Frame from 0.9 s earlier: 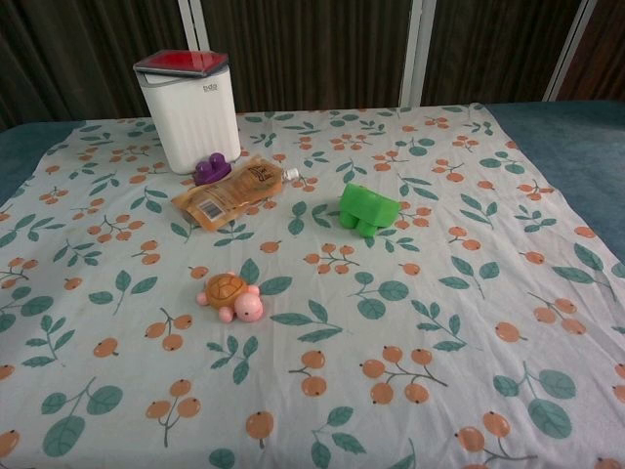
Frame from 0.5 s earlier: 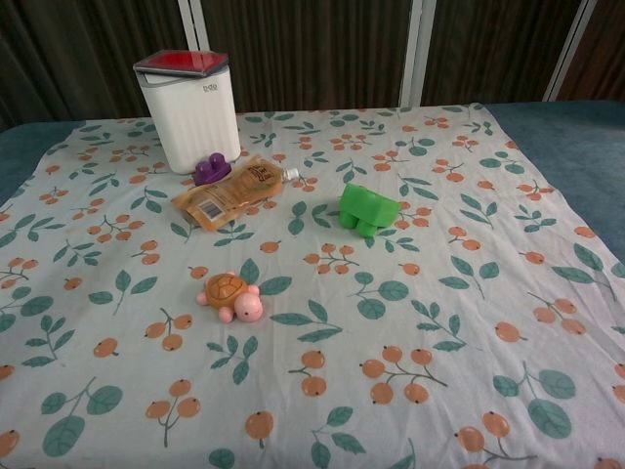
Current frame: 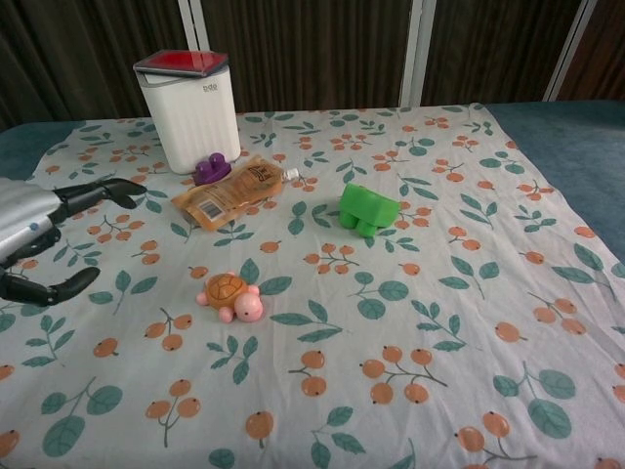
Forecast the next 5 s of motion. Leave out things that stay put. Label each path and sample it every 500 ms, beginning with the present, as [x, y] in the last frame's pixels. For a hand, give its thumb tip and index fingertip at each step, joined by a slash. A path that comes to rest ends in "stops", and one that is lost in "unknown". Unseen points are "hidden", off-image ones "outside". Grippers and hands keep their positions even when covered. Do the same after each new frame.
pink and orange toy turtle: [230, 297] [230, 297] [230, 297] [230, 294] [228, 282] [229, 286] [227, 300] [225, 308] [223, 304] [226, 303] [230, 313]
five-fingered robot hand: [98, 271]/[146, 190] [167, 301]/[217, 234] [191, 317]/[239, 265] [204, 312]/[241, 277] [211, 289]/[236, 266] [216, 289]/[236, 270] [213, 306]/[242, 277] [211, 315]/[240, 284] [212, 309]/[227, 287] [215, 309]/[233, 285] [173, 310]/[228, 222]

